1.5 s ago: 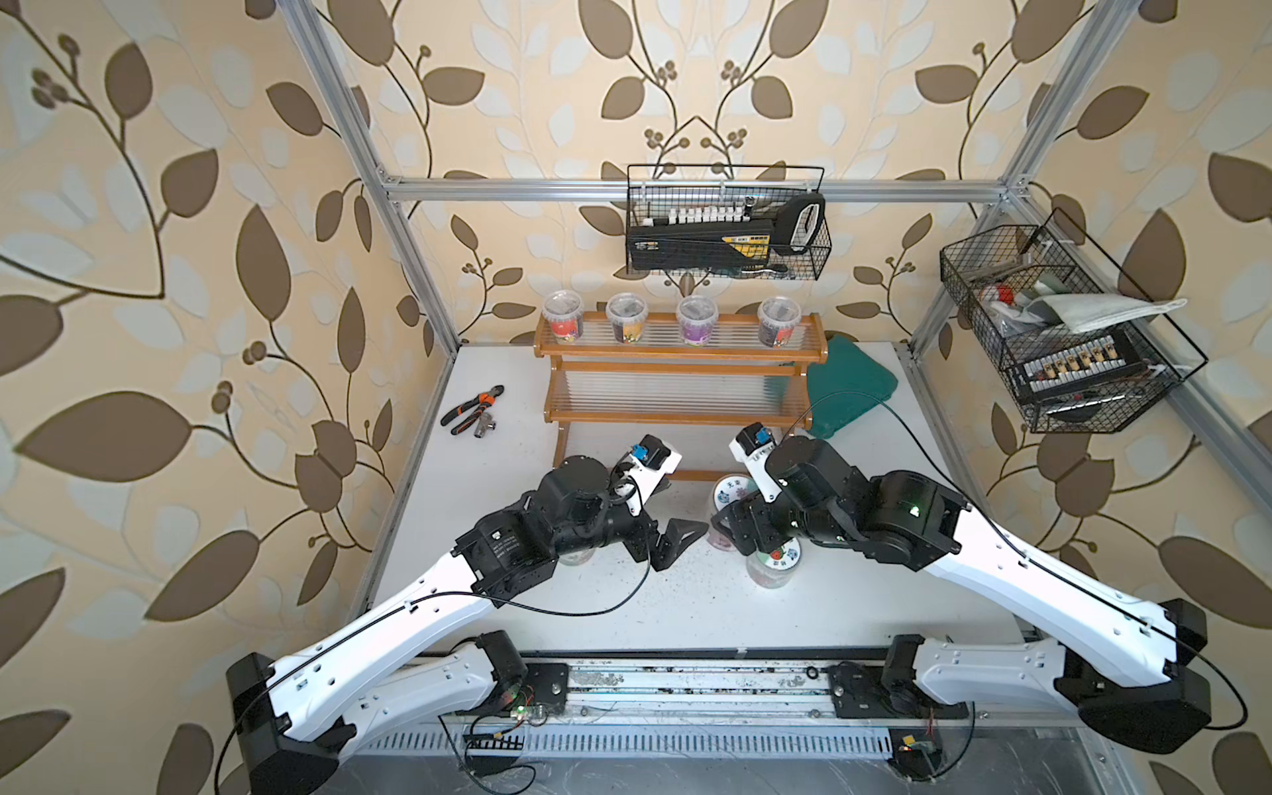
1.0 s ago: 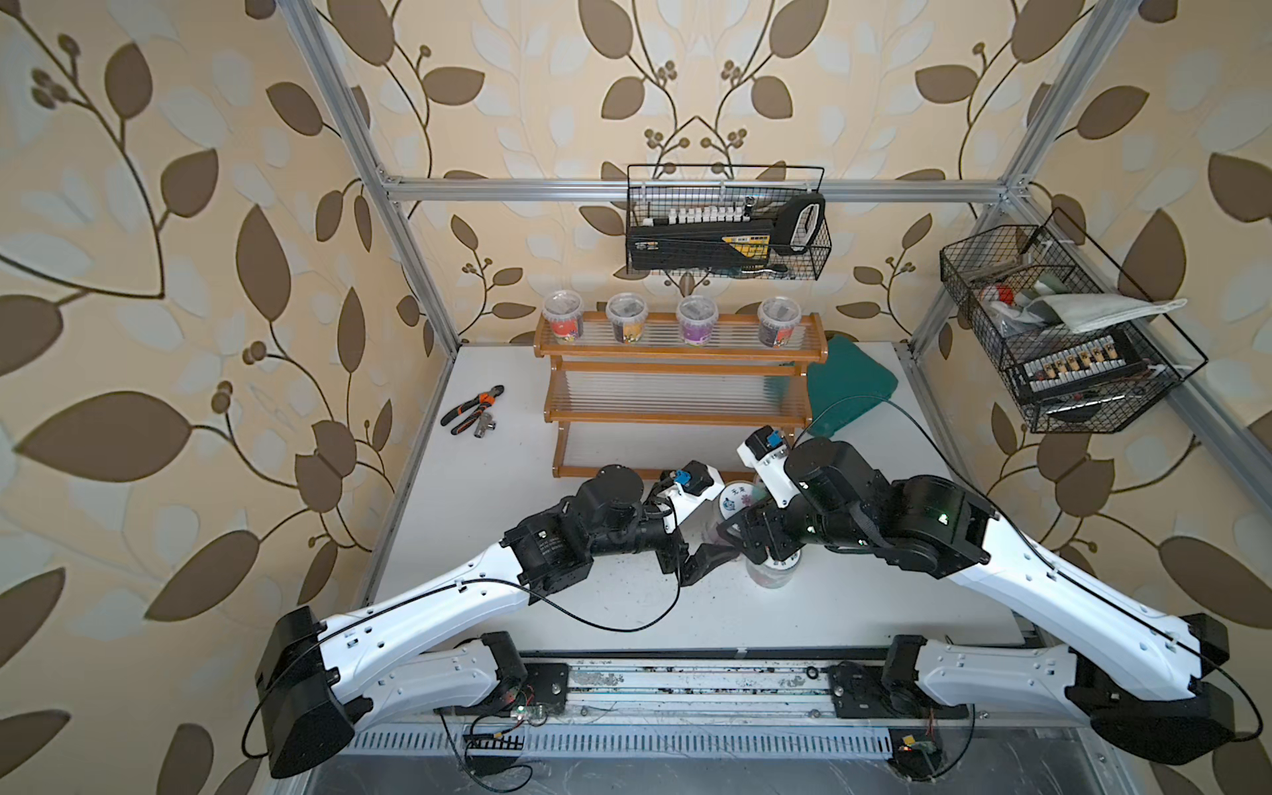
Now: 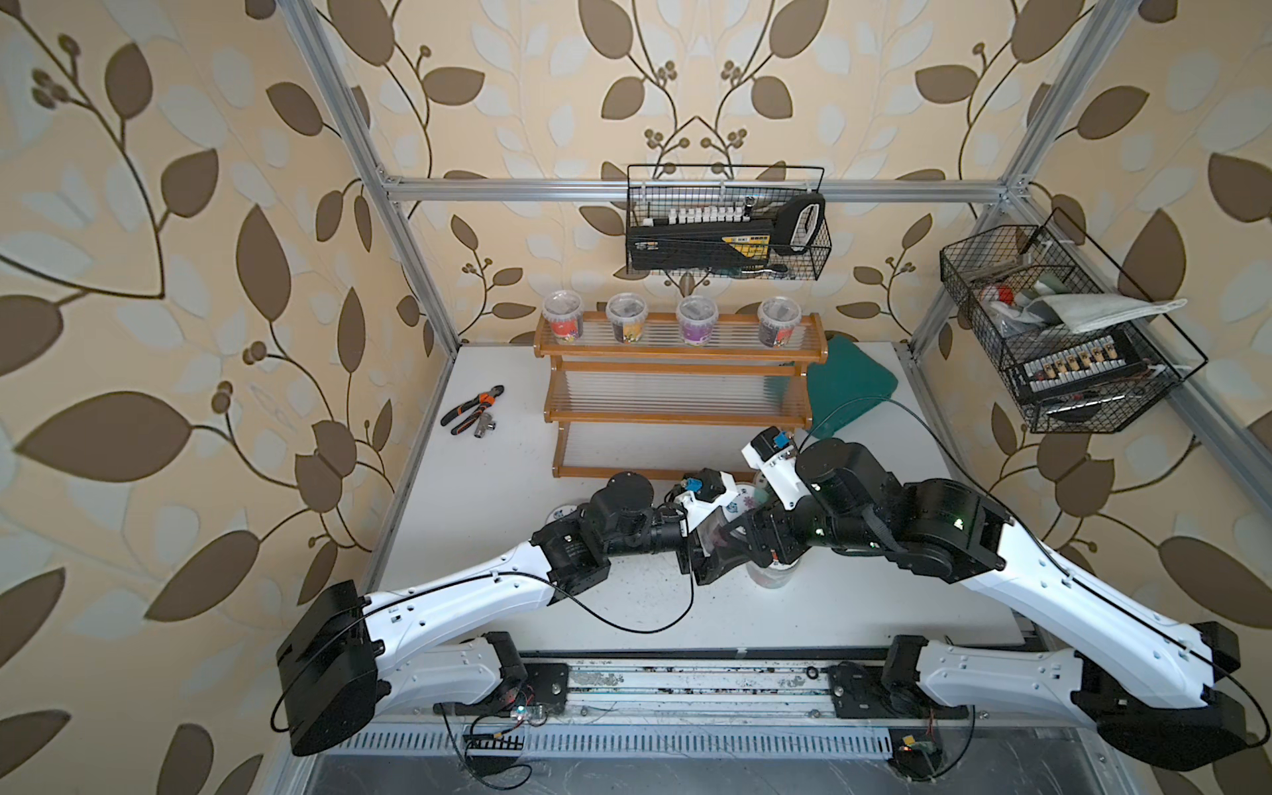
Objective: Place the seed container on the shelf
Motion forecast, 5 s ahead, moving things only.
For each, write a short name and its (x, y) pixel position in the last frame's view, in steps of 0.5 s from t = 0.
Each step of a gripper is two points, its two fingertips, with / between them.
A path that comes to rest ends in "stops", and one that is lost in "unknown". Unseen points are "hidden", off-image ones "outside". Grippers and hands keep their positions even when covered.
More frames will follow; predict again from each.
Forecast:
seed container with purple flower label: (729, 533) (720, 521) (711, 509) (662, 474) (602, 434) (578, 405) (581, 392) stops
robot's left gripper: (737, 497)/(757, 552) (740, 500)/(757, 547) (712, 496)/(737, 537) (632, 443)/(673, 464) (563, 417)/(606, 419) (557, 400)/(599, 400) (559, 389)/(600, 388) (565, 383)/(605, 383) (565, 382)/(612, 384) (555, 380)/(605, 381) (557, 386)/(598, 385)
robot's right gripper: (724, 532)/(762, 507) (723, 531)/(764, 503) (755, 512)/(798, 482) (757, 507)/(804, 480) (753, 509)/(800, 482) (745, 512)/(792, 485) (739, 513)/(785, 486) stops

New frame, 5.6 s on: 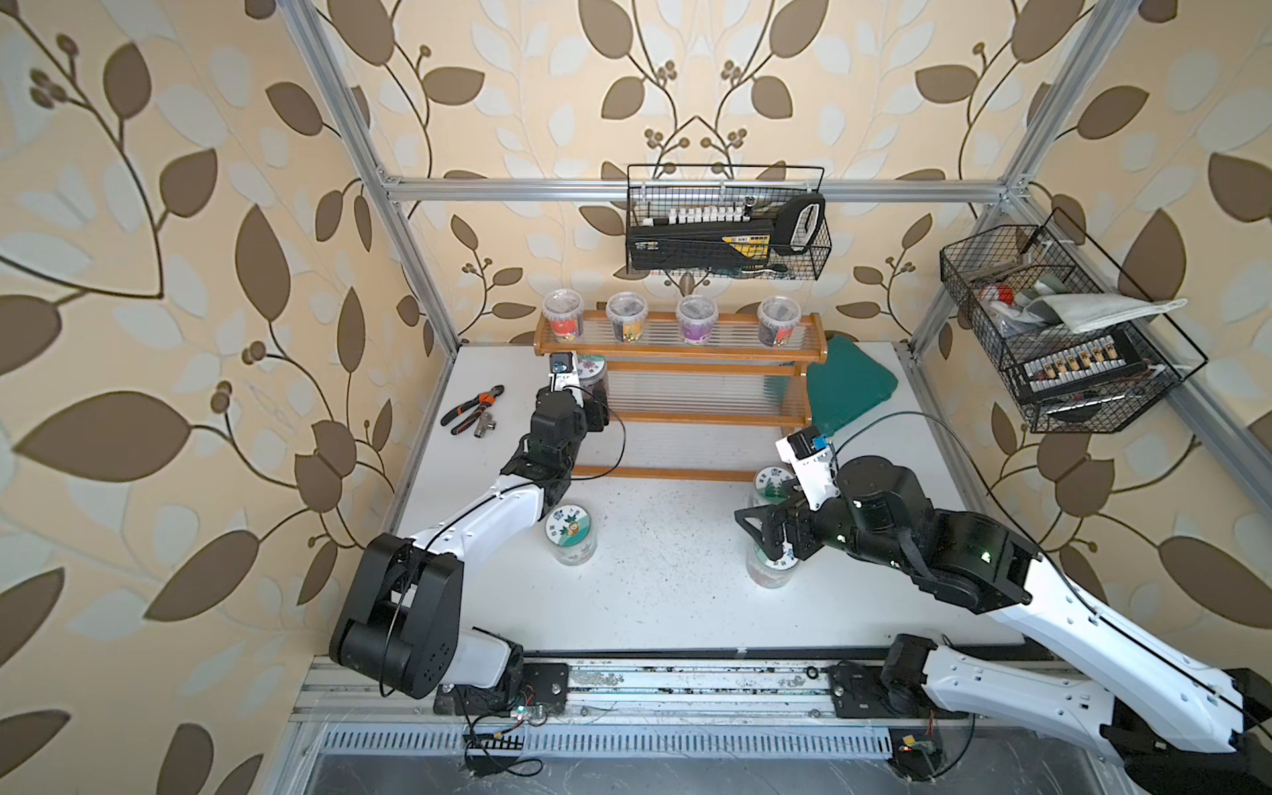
robot's left gripper: (564, 383)/(600, 382) (552, 392)/(603, 392) (539, 420)/(592, 409) (560, 477)/(607, 462) (589, 503)/(628, 489) (595, 501)/(632, 488) (595, 502)/(633, 488) (595, 502)/(633, 488) (595, 506)/(633, 492) (645, 512)/(685, 522) (719, 523)/(756, 574)
robot's right gripper: (737, 516)/(782, 489) (738, 514)/(784, 488) (749, 518)/(797, 496) (768, 535)/(821, 522) (769, 556)/(823, 553) (754, 553)/(805, 553) (749, 563)/(801, 559) (749, 558)/(801, 554) (755, 554)/(798, 550) (760, 537)/(804, 529) (766, 544)/(809, 534)

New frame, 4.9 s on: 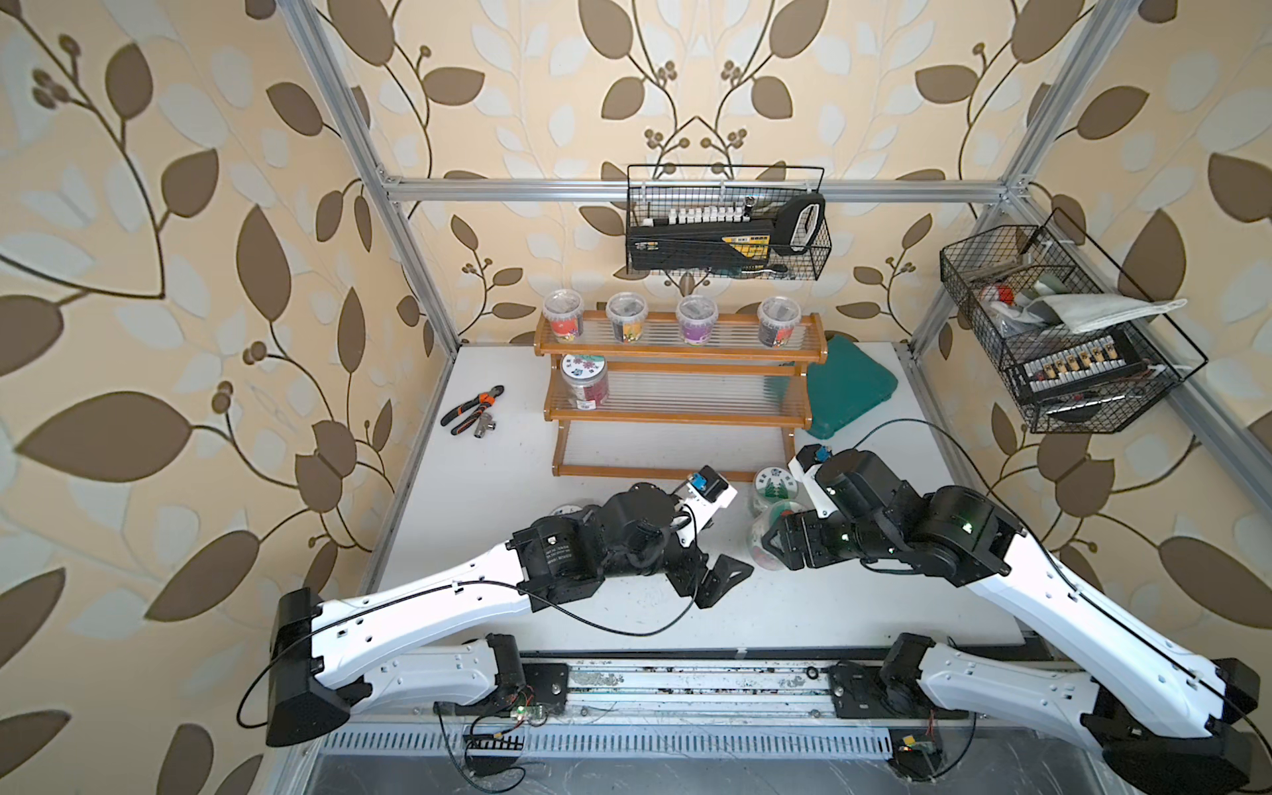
seed container with red and green label: (777, 539) (771, 547) (753, 556) (743, 562) (739, 560) (737, 560) (730, 537) (723, 514) (705, 481) (650, 421) (636, 396)
robot's left gripper: (712, 523)/(750, 570) (734, 517)/(766, 576) (745, 522)/(773, 583) (744, 523)/(772, 583) (734, 530)/(761, 590) (740, 524)/(768, 583) (745, 527)/(768, 577) (745, 528)/(769, 577) (684, 457)/(721, 486) (628, 408)/(670, 422) (617, 392)/(659, 399)
robot's right gripper: (766, 542)/(810, 533) (763, 550)/(806, 539) (750, 560)/(792, 546) (743, 567)/(786, 548) (737, 565)/(780, 546) (734, 566)/(777, 547) (734, 565)/(780, 543) (755, 541)/(803, 518) (760, 537)/(811, 516) stops

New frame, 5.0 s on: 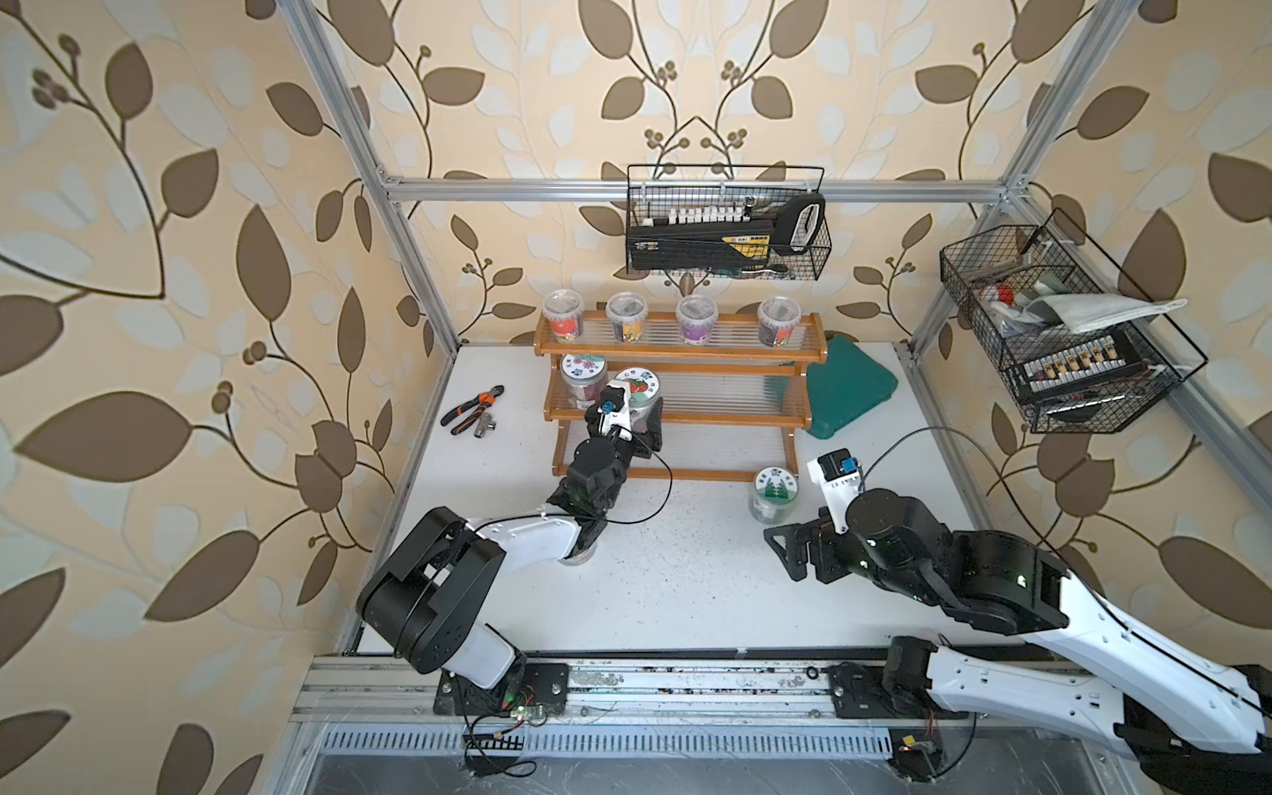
robot's left gripper: (617, 392)/(659, 399) (613, 383)/(654, 387) (618, 378)/(658, 381) (622, 374)/(661, 376) (619, 376)/(665, 378) (616, 372)/(662, 373) (620, 373)/(661, 375) (615, 375)/(662, 377) (608, 379)/(659, 385) (577, 427)/(631, 425) (555, 490)/(609, 479)
robot's right gripper: (767, 534)/(819, 516) (770, 532)/(822, 515) (772, 531)/(824, 514) (772, 532)/(824, 515) (773, 533)/(825, 517) (773, 534)/(824, 518) (772, 534)/(823, 518) (771, 536)/(822, 519) (770, 537)/(821, 520) (761, 539)/(810, 521) (746, 541)/(790, 520)

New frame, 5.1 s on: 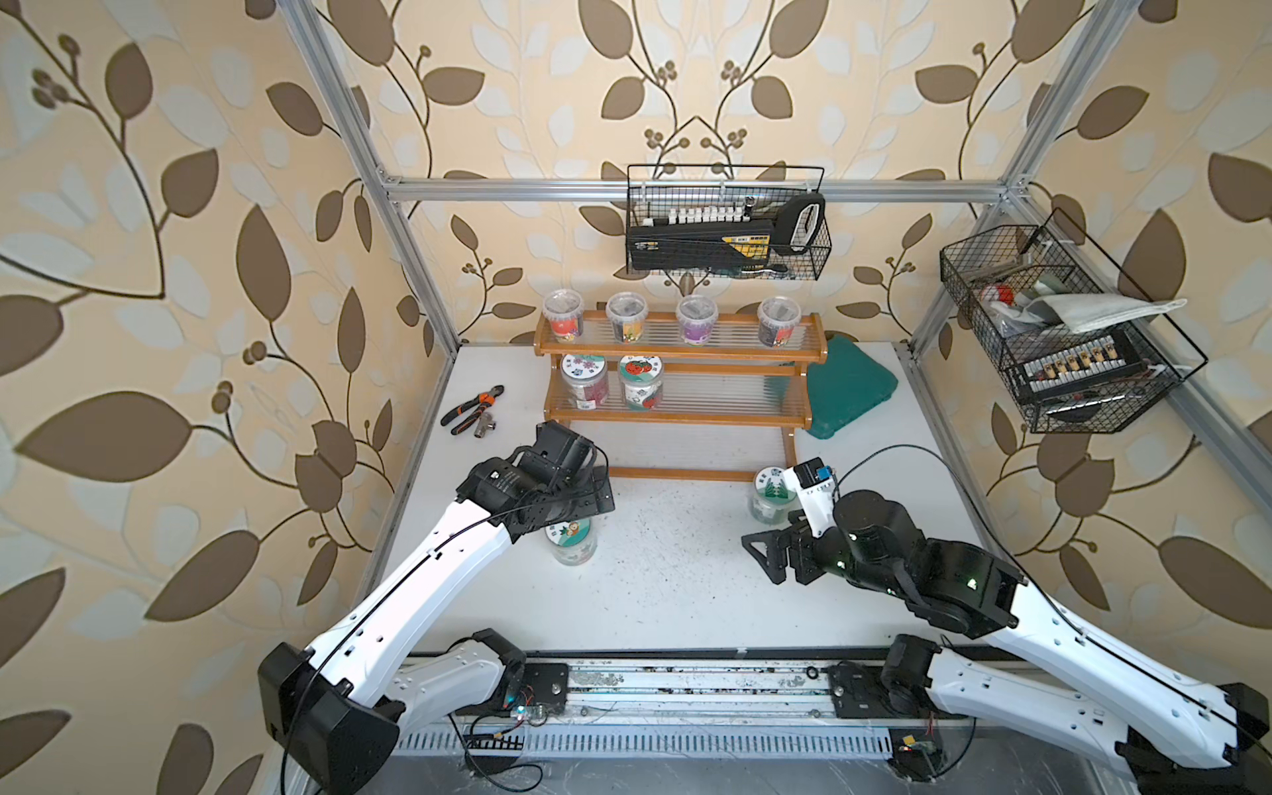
seed container with teal and orange label: (570, 535) (573, 538) (576, 543) (576, 543) (572, 545) (584, 512) (615, 507) (646, 514) (664, 517) stops
robot's left gripper: (551, 508)/(606, 494) (539, 553)/(590, 529) (546, 547)/(595, 523) (550, 544)/(598, 521) (549, 546)/(593, 528) (558, 514)/(604, 496) (585, 498)/(636, 488) (620, 512)/(674, 509) (637, 514)/(691, 513) stops
robot's right gripper: (744, 541)/(788, 520) (738, 543)/(781, 522) (737, 545)/(781, 524) (737, 547)/(781, 526) (732, 550)/(774, 527) (700, 547)/(729, 511) (659, 558)/(680, 503) (658, 550)/(684, 493) (656, 548)/(684, 492) (655, 547)/(684, 491) (658, 537)/(682, 493)

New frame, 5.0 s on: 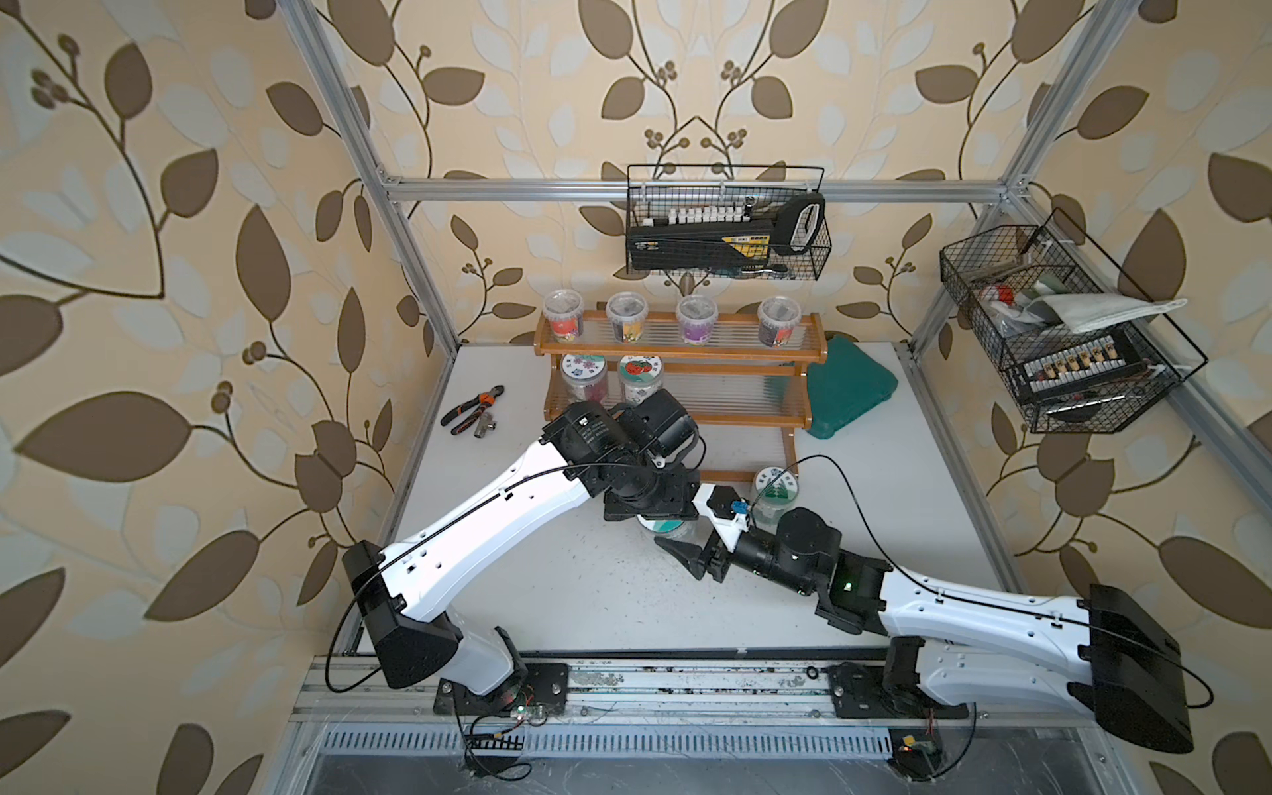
seed container with teal and orange label: (668, 517) (672, 524) (688, 504) (706, 452) (716, 408) (716, 391) (708, 388) stops
robot's left gripper: (642, 512)/(695, 511) (644, 505)/(704, 503) (615, 477)/(674, 468) (597, 484)/(655, 472) (587, 484)/(644, 471) (584, 484)/(641, 471) (581, 483)/(638, 470) (578, 481)/(635, 468) (577, 480)/(634, 467) (577, 480)/(634, 468) (581, 491)/(637, 478)
robot's right gripper: (658, 537)/(682, 494) (665, 542)/(688, 497) (675, 542)/(697, 500) (697, 463)/(727, 439) (704, 416)/(735, 398) (704, 397)/(734, 382) (695, 394)/(725, 379) (691, 388)/(721, 374) (693, 383)/(723, 370) (690, 387)/(729, 368) (707, 395)/(747, 377)

